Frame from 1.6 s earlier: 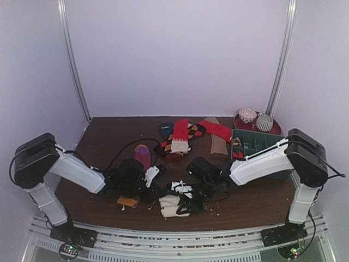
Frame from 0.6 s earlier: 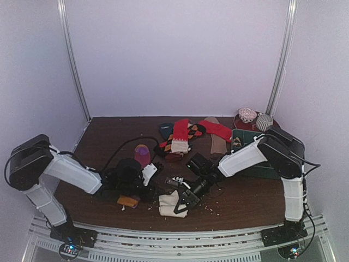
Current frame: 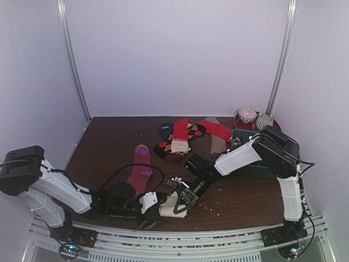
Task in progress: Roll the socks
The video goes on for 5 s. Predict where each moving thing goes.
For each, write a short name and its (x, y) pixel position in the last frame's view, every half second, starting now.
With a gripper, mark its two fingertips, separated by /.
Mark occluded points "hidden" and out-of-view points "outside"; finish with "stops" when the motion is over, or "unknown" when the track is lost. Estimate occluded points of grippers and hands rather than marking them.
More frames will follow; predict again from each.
cream sock: (172, 205) (174, 204) (175, 204) (177, 203) (176, 203) (176, 203) (175, 204) (173, 206) (169, 208) (165, 210) (165, 210)
left gripper: (163, 220)/(164, 206) (167, 217)/(166, 206) (172, 214)/(169, 206) (176, 211)/(171, 206) (176, 210)/(171, 206) (177, 210)/(172, 206) (176, 210)/(171, 206) (173, 211)/(168, 204) (165, 211)/(166, 204) (156, 210)/(163, 205) (157, 203)/(168, 195)
right gripper: (174, 212)/(177, 213) (177, 207)/(182, 210) (181, 203)/(187, 206) (184, 199)/(193, 203) (187, 201)/(191, 208) (187, 203)/(189, 212) (184, 204)/(185, 213) (182, 207)/(182, 215) (182, 207)/(182, 215) (183, 207)/(183, 216) (189, 184)/(197, 190)

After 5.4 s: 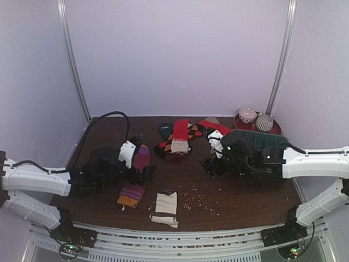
cream sock: (165, 210) (165, 210) (165, 210) (165, 210) (165, 210) (166, 210) (167, 208) (167, 207) (169, 205) stops
left gripper: (146, 179)/(156, 166) (136, 179)/(147, 162) (127, 190)/(139, 175) (129, 195)/(140, 181) (130, 198)/(141, 185) (144, 209)/(149, 200) (162, 214)/(160, 201) (163, 217)/(161, 205) (167, 211)/(165, 207) (169, 209)/(168, 207) (170, 209)/(168, 206)
right gripper: (200, 161)/(209, 174) (191, 193)/(199, 202) (162, 223)/(178, 230) (164, 225)/(178, 231) (166, 221)/(178, 228) (167, 218)/(172, 220) (166, 217)/(170, 218) (168, 216)/(172, 218) (177, 212)/(183, 215) (188, 213)/(192, 219) (186, 213)/(191, 220)

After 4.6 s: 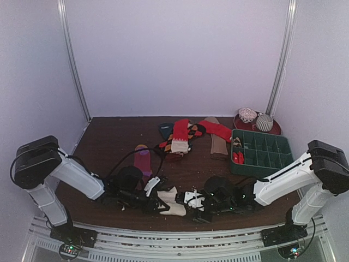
left gripper: (170, 209)/(168, 206) (170, 209)/(168, 206) (168, 209)/(166, 206) (151, 208)/(153, 203) (159, 212)/(158, 202) (166, 211)/(162, 200) (167, 210)/(164, 204) (169, 209)/(167, 207) (170, 210)/(167, 207) (167, 211)/(166, 208) (159, 213)/(160, 209)
right gripper: (190, 213)/(194, 220) (185, 213)/(190, 220) (181, 213)/(185, 219) (171, 209)/(175, 210) (170, 209)/(173, 211) (170, 210)/(174, 211) (175, 208)/(180, 210) (185, 207)/(192, 211) (184, 210)/(192, 215) (176, 210)/(186, 213) (173, 210)/(180, 212)

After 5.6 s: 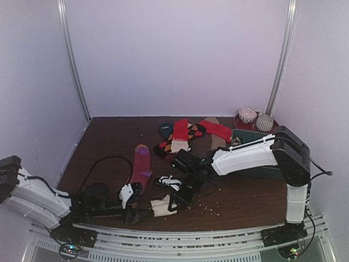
cream sock: (164, 206) (164, 206) (165, 207) (166, 208) (167, 209) (167, 209) (166, 208) (167, 205) (174, 201) (178, 200) (178, 200)
left gripper: (148, 215)/(153, 210) (158, 215)/(157, 206) (165, 215)/(161, 205) (166, 213)/(164, 210) (166, 213)/(165, 211) (166, 213)/(165, 211) (167, 215)/(166, 212) (157, 209)/(161, 204) (161, 209)/(167, 203) (172, 206)/(171, 202) (177, 202)/(174, 199)
right gripper: (168, 209)/(172, 211) (168, 210)/(172, 211) (168, 210)/(172, 212) (172, 210)/(175, 211) (174, 210)/(182, 213) (172, 212)/(178, 216) (169, 211)/(173, 214) (170, 207)/(174, 209) (178, 203)/(182, 205) (181, 202)/(184, 204) (181, 202)/(184, 204)

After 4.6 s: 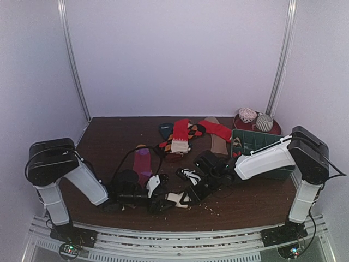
left gripper: (176, 205)/(171, 201) (178, 200)/(176, 198) (178, 200)/(176, 197) (178, 199)/(177, 196) (179, 199)/(177, 196) (180, 202)/(179, 198) (178, 201)/(178, 198) stops
right gripper: (181, 202)/(184, 204) (181, 202)/(184, 204) (183, 201)/(192, 204) (185, 199)/(199, 205) (185, 202)/(195, 207) (183, 204)/(189, 206) (183, 203)/(188, 205) (183, 202)/(188, 204) (190, 194)/(197, 198) (188, 193)/(197, 199) (185, 199)/(192, 203)

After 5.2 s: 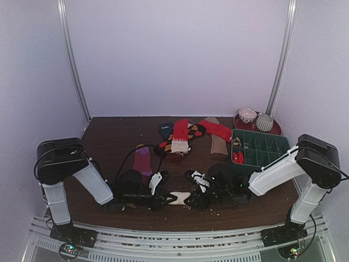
cream sock: (179, 198) (180, 198) (180, 198) (179, 198) (179, 198) (179, 198) (178, 198) (179, 198) (179, 198) (184, 191) (196, 174)
left gripper: (177, 199)/(176, 196) (176, 200)/(179, 196) (177, 200)/(177, 197) (177, 200)/(176, 197) (177, 199)/(176, 196) (177, 199)/(176, 196) (177, 199)/(176, 196) (177, 199)/(176, 196) (176, 199)/(176, 196) (166, 194)/(172, 189) (157, 179)/(167, 171)
right gripper: (184, 201)/(190, 205) (184, 200)/(189, 203) (184, 200)/(189, 203) (183, 198)/(189, 200) (181, 191)/(190, 193) (181, 195)/(188, 197) (181, 200)/(186, 201) (178, 200)/(183, 201) (178, 200)/(182, 201) (183, 192)/(188, 194) (196, 175)/(202, 179)

